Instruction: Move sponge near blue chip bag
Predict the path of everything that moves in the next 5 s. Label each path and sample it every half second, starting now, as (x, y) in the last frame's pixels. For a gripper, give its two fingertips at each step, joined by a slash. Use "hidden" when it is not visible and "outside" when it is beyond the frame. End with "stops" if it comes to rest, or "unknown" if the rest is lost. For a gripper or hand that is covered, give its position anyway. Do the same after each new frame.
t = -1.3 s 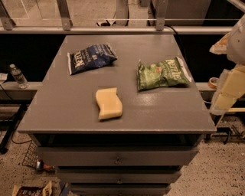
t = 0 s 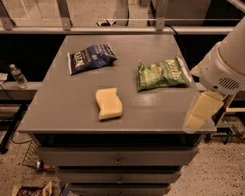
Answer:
yellow sponge: (109, 104) (109, 104) (109, 104) (109, 104) (109, 104) (109, 104) (108, 103) (110, 95) (109, 92) (106, 91) (103, 88)
robot gripper: (189, 132)/(186, 124) (171, 135)/(168, 127) (153, 139)/(151, 130) (127, 137)/(128, 125) (112, 136)/(114, 121) (107, 132)/(109, 118) (110, 119)/(110, 113) (114, 111)/(113, 105) (114, 108)/(113, 102) (112, 107)/(111, 101) (109, 103)/(108, 97)

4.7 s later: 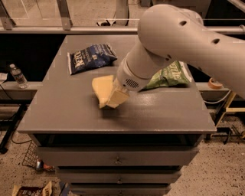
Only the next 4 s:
yellow sponge: (105, 91) (101, 79) (99, 57) (100, 44) (100, 44) (101, 43) (102, 50) (103, 62) (104, 73)
robot gripper: (111, 106)/(110, 101) (106, 94)/(106, 88) (104, 72)/(103, 67) (104, 58)/(103, 53) (104, 58)/(103, 53) (104, 57)/(104, 52) (111, 59)/(110, 54) (120, 61)/(119, 56) (129, 64)/(128, 58)

